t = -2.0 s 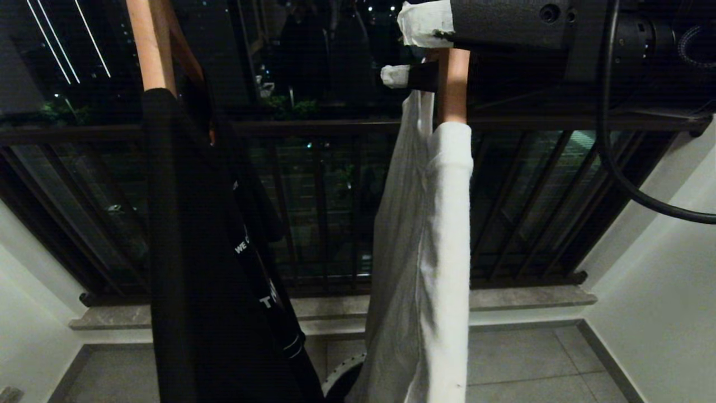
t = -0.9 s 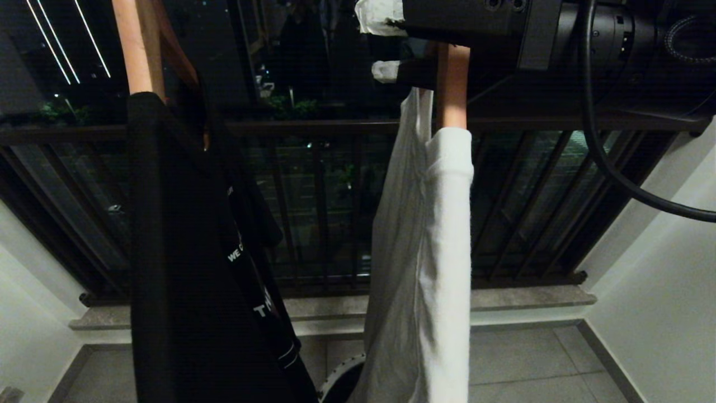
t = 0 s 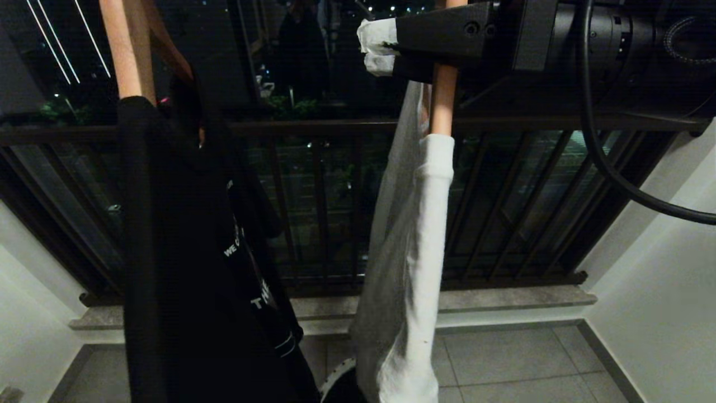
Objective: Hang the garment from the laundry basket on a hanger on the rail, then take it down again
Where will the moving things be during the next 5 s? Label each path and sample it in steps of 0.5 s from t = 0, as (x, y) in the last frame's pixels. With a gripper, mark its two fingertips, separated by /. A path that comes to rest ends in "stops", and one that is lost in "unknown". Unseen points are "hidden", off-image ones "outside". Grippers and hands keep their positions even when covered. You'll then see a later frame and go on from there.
white printed T-shirt: (402, 255) (414, 255) (412, 253) (417, 250) (417, 248) (422, 242) (470, 241) (519, 241) (547, 245) (545, 254) (543, 264)
wooden hanger: (441, 81) (446, 78) (449, 76) (452, 71) (456, 67) (462, 58) (527, 57) (593, 56) (637, 65) (650, 88) (662, 111)
right gripper: (359, 36)/(366, 63) (362, 32)/(367, 60) (364, 28)/(369, 56) (365, 20)/(370, 50) (368, 12)/(372, 44) (376, 0)/(377, 31) (427, 0)/(420, 21) (478, 0)/(463, 11) (529, 22)/(499, 27) (581, 75)/(524, 81) (632, 129)/(549, 135)

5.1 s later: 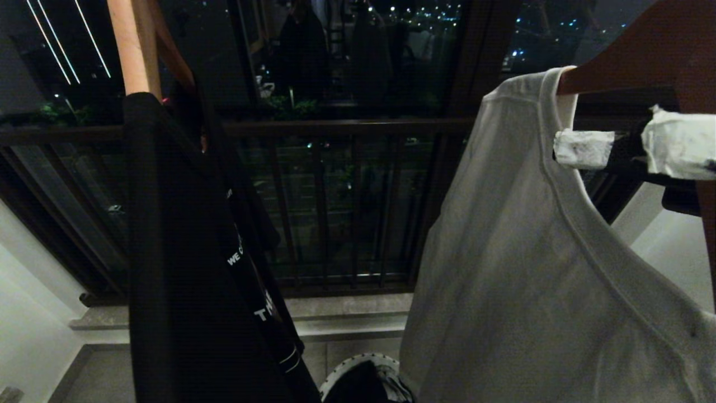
white printed T-shirt: (543, 266) (535, 274) (531, 277) (534, 278) (548, 273) (557, 267) (562, 261) (565, 255) (566, 254) (568, 249) (571, 248)
wooden hanger: (666, 118) (650, 139) (644, 150) (653, 154) (671, 143) (689, 131) (697, 120) (701, 112) (704, 107) (707, 98) (710, 98)
right gripper: (646, 143)/(556, 149) (587, 173)/(523, 170) (575, 181)/(518, 176) (588, 187)/(529, 180) (631, 182)/(554, 175) (696, 181)/(594, 170) (715, 178)/(611, 165) (715, 171)/(623, 157) (715, 172)/(634, 158) (715, 163)/(653, 148) (715, 166)/(665, 151)

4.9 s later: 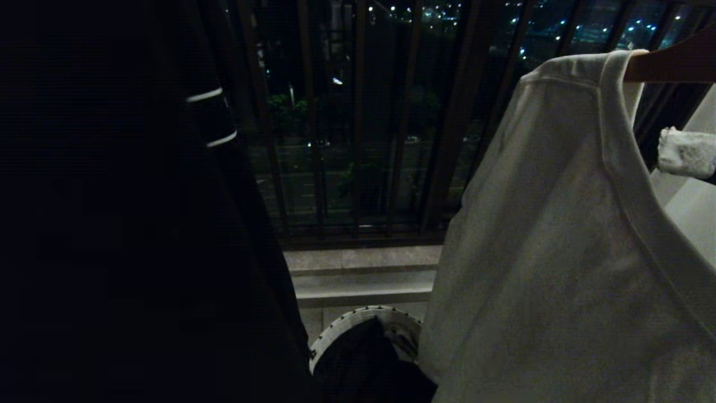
white printed T-shirt: (571, 249) (574, 247) (575, 245) (563, 253) (523, 272) (472, 295) (444, 314) (428, 325) (420, 335) (418, 339) (415, 340)
wooden hanger: (709, 98) (712, 97) (713, 93) (698, 110) (615, 155) (506, 208) (454, 225) (415, 250) (393, 267) (372, 280) (361, 292)
right gripper: (715, 166)/(660, 151) (715, 166)/(678, 151) (715, 162)/(683, 147) (708, 173)/(625, 158) (593, 201)/(529, 186) (434, 234)/(430, 220) (397, 259)/(400, 251) (368, 277)/(375, 268) (353, 290)/(364, 280) (342, 307)/(352, 297) (334, 319)/(343, 309)

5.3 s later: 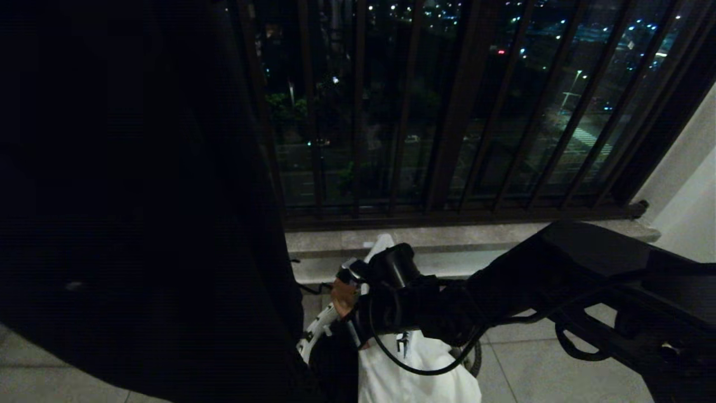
white printed T-shirt: (414, 341) (412, 341) (411, 341) (410, 342) (409, 342) (407, 341) (406, 340) (402, 342) (397, 344) stops
wooden hanger: (355, 301) (352, 307) (346, 312) (344, 316) (342, 314) (337, 308) (335, 305) (333, 313) (329, 324) stops
right gripper: (329, 326)/(338, 316) (328, 333)/(337, 323) (324, 335)/(333, 325) (324, 338)/(333, 328) (324, 336)/(333, 326) (321, 328)/(330, 318) (319, 328)/(330, 313) (318, 334)/(333, 309) (318, 339)/(335, 307) (322, 343)/(337, 309) (343, 350)/(357, 310)

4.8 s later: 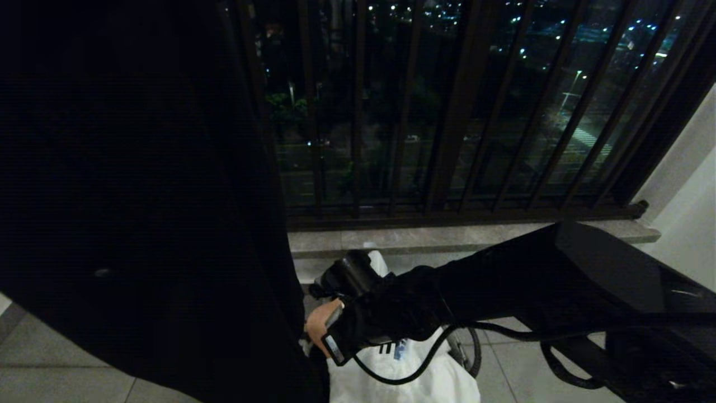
right gripper: (328, 347)/(342, 311) (367, 353)/(380, 309) outside outside outside outside outside outside outside outside outside

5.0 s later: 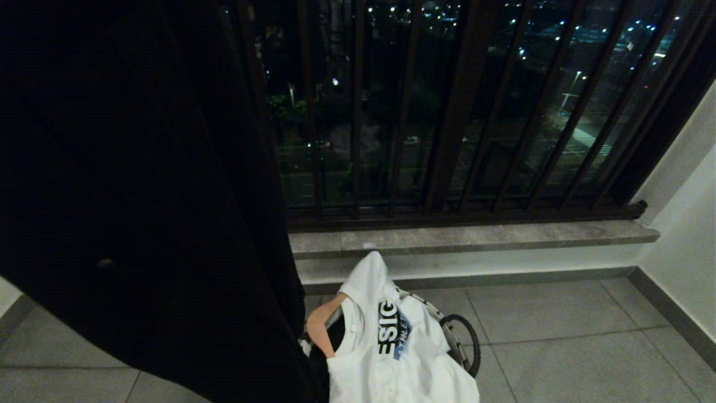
white printed T-shirt: (396, 344) (396, 344) (396, 344) (395, 345) (392, 349) (388, 355) (383, 362) (380, 369) (377, 376) (376, 380) (375, 382)
wooden hanger: (329, 325) (329, 325) (329, 325) (329, 327) (330, 335) (331, 346) (332, 358) (333, 368) (333, 377) (334, 383) (334, 387)

